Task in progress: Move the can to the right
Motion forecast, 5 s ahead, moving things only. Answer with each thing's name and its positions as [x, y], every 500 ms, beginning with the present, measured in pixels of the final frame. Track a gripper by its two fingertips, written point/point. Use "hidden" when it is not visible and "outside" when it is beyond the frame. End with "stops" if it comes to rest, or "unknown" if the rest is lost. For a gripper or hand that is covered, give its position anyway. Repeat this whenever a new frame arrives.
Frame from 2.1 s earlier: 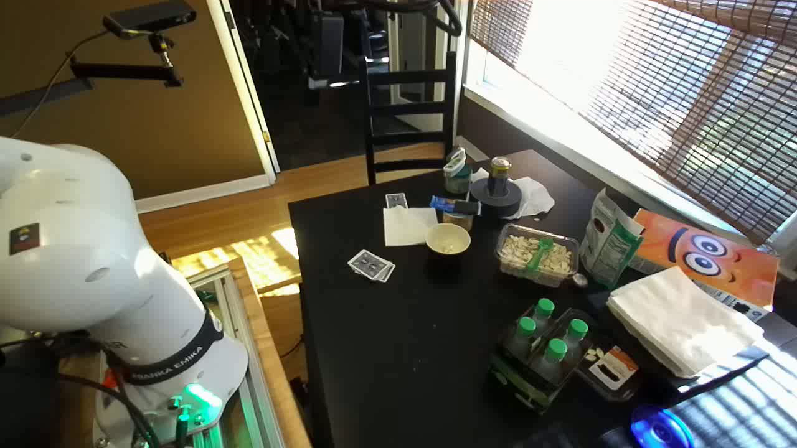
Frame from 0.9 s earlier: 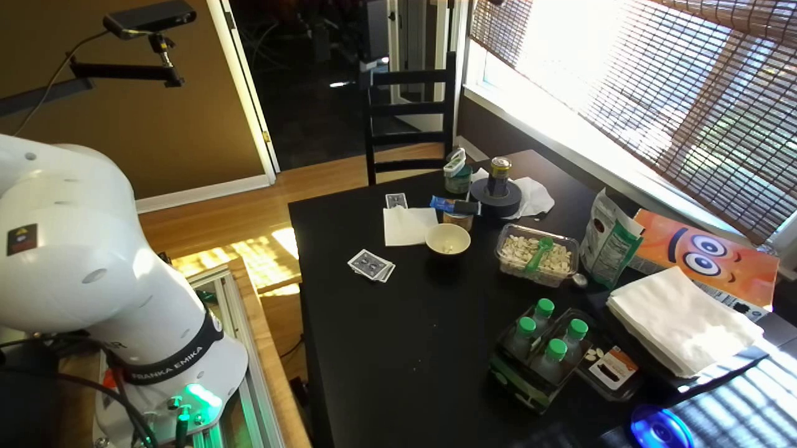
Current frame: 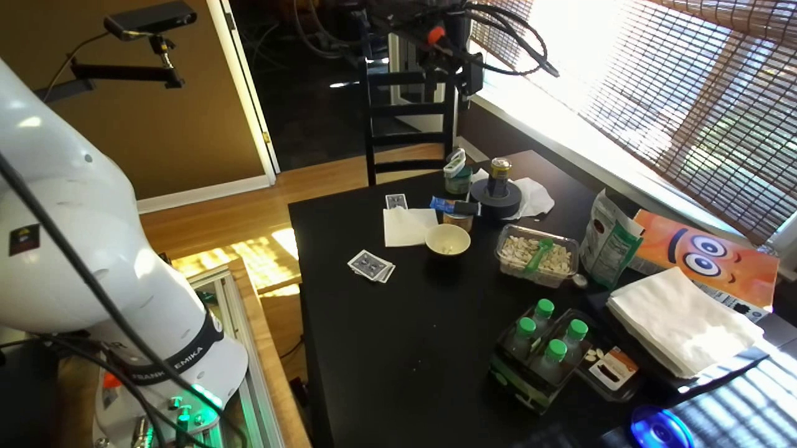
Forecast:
gripper: [464, 109]/[435, 91] [473, 103]/[443, 85] [514, 115]/[483, 102] [507, 127]/[480, 113] [508, 127]/[483, 112] [508, 138]/[482, 124] [502, 158]/[477, 147] [507, 161]/[480, 153] [510, 162]/[484, 155] [516, 166]/[491, 158] [515, 167]/[493, 160]

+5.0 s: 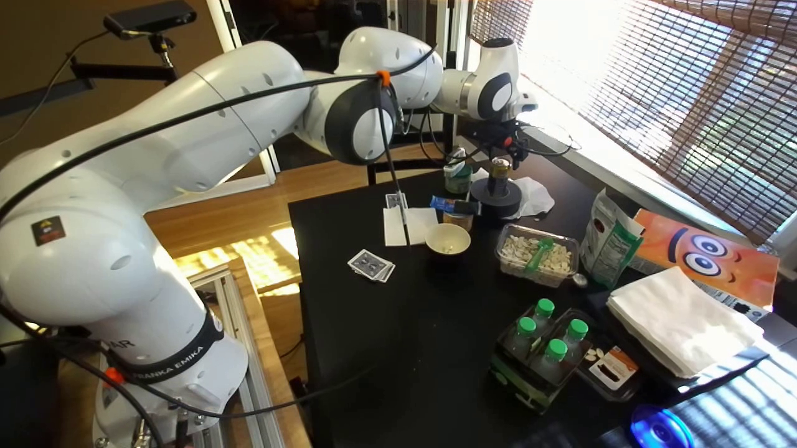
yellow and blue can: [497, 183] [497, 181] [496, 169] [499, 149] [513, 147] [523, 158] [524, 163] [532, 165] [533, 185] [530, 207] [527, 218]
gripper: [515, 167]/[493, 160] [512, 168]/[496, 161] [512, 155]/[496, 149] [513, 129]/[498, 124] [534, 130]/[521, 123] [538, 141]/[527, 132] [542, 148]/[530, 139] [551, 150]/[541, 140] [551, 171]/[543, 159] [549, 197]/[544, 181] [545, 205]/[539, 188]

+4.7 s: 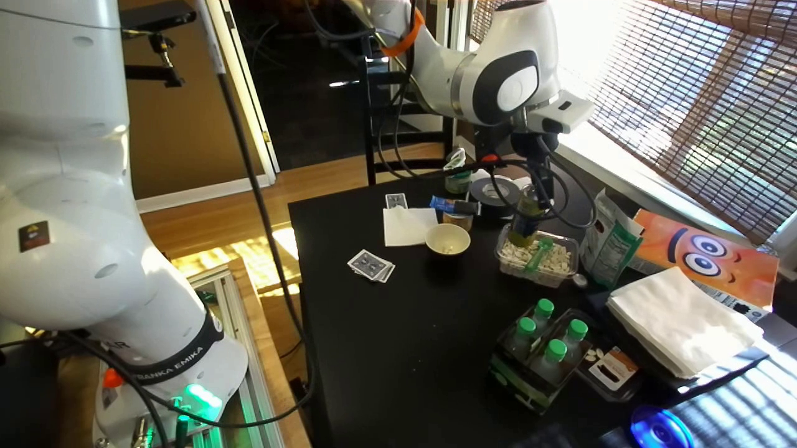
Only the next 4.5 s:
yellow and blue can: [527, 217] [527, 219] [538, 236] [550, 255] [555, 271] [543, 278] [537, 288] stops
gripper: [545, 206]/[540, 189] [545, 208]/[540, 191] [574, 214]/[569, 195] [580, 246]/[577, 226] [575, 269]/[576, 248] [559, 279]/[563, 260] [551, 289]/[557, 271] [547, 292]/[554, 275] stops

